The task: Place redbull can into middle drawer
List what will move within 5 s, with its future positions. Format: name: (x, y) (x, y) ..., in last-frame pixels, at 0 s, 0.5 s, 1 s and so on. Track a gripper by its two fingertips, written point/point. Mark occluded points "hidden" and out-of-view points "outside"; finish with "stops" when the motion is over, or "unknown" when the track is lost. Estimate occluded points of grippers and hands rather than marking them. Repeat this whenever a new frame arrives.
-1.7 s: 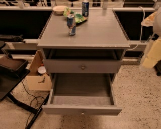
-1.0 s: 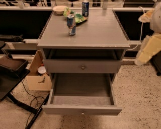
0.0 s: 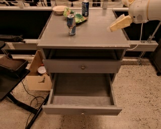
robot gripper with yellow fingers: (108, 29)/(122, 1) (101, 28)/(114, 1) (93, 27)/(105, 3) (84, 27)/(97, 7) (76, 28)/(88, 10) (70, 30)/(81, 12) (66, 29)/(76, 15) (64, 27)/(71, 17) (66, 25)/(70, 19) (66, 24)/(70, 19) (66, 23)/(70, 17)

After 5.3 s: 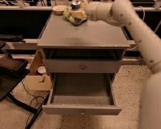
blue and silver Red Bull can: (76, 13) (79, 5) (90, 23) (101, 49) (107, 66) (107, 72) (105, 75) (101, 78) (98, 82) (96, 86) (95, 89)
robot gripper with yellow fingers: (71, 12)/(76, 6) (70, 3)/(78, 1) (81, 23)/(88, 17) (94, 51)/(101, 41) (101, 66)/(106, 59) (102, 72)/(107, 65) (100, 75)/(106, 68) (96, 78)/(102, 72) (94, 82)/(99, 76) (93, 87)/(97, 80) (91, 91)/(95, 84)

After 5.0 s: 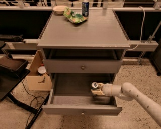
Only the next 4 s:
blue and silver Red Bull can: (95, 89) (96, 92) (96, 93) (96, 94) (95, 94) (96, 95) stops
robot gripper with yellow fingers: (91, 91)/(95, 84) (92, 93)/(96, 87) (92, 94)/(96, 88) (92, 95)/(96, 88) (91, 96)/(95, 87) (92, 100)/(97, 84) (93, 99)/(98, 81) (101, 96)/(102, 76) (104, 95)/(102, 75)

